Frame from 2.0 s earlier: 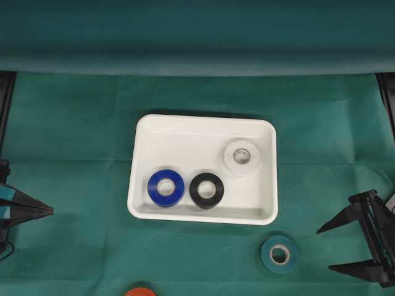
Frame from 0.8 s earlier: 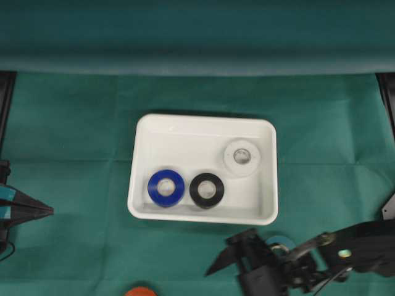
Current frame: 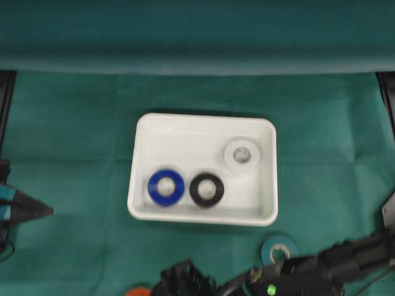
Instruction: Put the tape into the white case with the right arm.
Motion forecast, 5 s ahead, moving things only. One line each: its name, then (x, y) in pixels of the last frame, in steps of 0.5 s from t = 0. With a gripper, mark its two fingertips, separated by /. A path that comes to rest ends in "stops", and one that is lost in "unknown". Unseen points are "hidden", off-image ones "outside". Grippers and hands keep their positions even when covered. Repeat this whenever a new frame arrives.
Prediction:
red tape roll: (140, 295) (140, 295) (140, 295) (140, 295) (140, 295) (138, 295) (133, 295) (139, 271) (146, 209) (164, 192) (197, 191)
right gripper: (144, 295)/(159, 295) (139, 295)/(153, 295) (137, 295)/(151, 295) (138, 295)/(151, 295) (141, 295)/(150, 295) (139, 295)/(148, 295) (134, 295)/(141, 295) (138, 277)/(144, 295) (144, 215)/(147, 235) (162, 196)/(164, 216) (195, 194)/(198, 214)

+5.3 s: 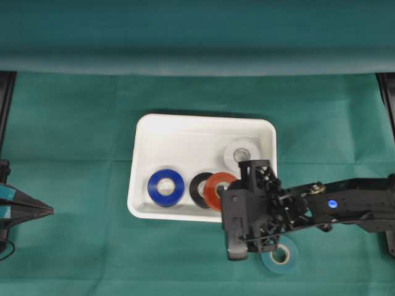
red tape roll: (222, 191) (239, 189) (242, 186) (243, 192) (243, 195) stops
right gripper: (220, 194)/(223, 214) (238, 191)/(241, 212) (243, 186)/(246, 209) (251, 182)/(252, 212) (271, 181)/(272, 216) (305, 187)/(306, 221) (312, 199)/(317, 235) (318, 237)/(331, 271) (319, 261)/(337, 294) (303, 272)/(321, 295) (275, 290)/(296, 295)

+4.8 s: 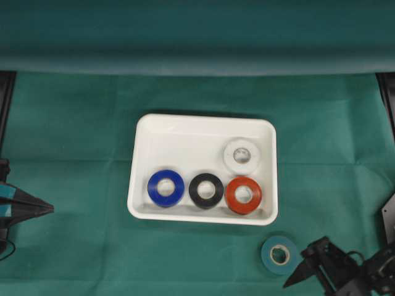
right gripper: (283, 287)/(304, 295) (261, 295)/(283, 295) (257, 295)/(279, 295) (260, 295)/(279, 295) (263, 295)/(277, 295) (261, 295)/(275, 295) (260, 295)/(273, 295) (246, 295)/(258, 295) (213, 295)/(225, 295) (188, 276)/(197, 286) (171, 240)/(176, 261)

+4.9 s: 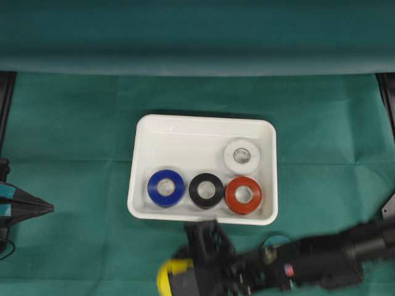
yellow tape roll: (178, 280) (173, 204) (173, 151) (172, 147) (168, 144) (169, 147) stops
right gripper: (172, 257)/(177, 277) (171, 182)/(173, 203) (173, 130)/(173, 150) (173, 126)/(173, 147) (172, 123)/(171, 151) (193, 127)/(190, 159) (235, 141)/(233, 173) (284, 156)/(283, 189) (310, 166)/(308, 200) (314, 193)/(317, 227) (313, 230)/(324, 265)

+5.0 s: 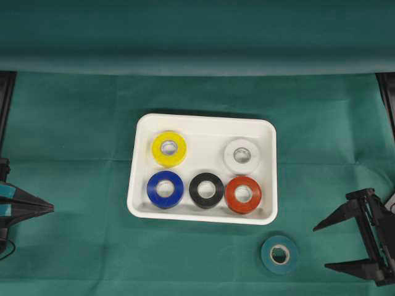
teal tape roll: (280, 254) (280, 254) (280, 254) (280, 254) (280, 254) (277, 254) (273, 253) (270, 253) (268, 251) (251, 236) (231, 219)
right gripper: (313, 230)/(325, 265) (301, 238)/(314, 273) (289, 247)/(303, 281) (278, 254)/(293, 287) (274, 255)/(287, 287) (271, 256)/(280, 280) (269, 257)/(275, 275) (267, 258)/(271, 275) (265, 257)/(270, 273) (247, 241)/(252, 258) (226, 221)/(230, 240)

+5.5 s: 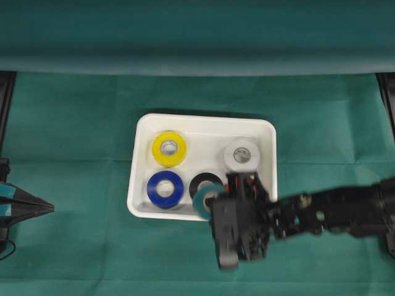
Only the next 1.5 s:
teal tape roll: (212, 202) (208, 185) (204, 169) (201, 153)
right gripper: (206, 202)/(209, 222) (205, 183)/(211, 206) (205, 164)/(213, 189) (204, 145)/(214, 173)

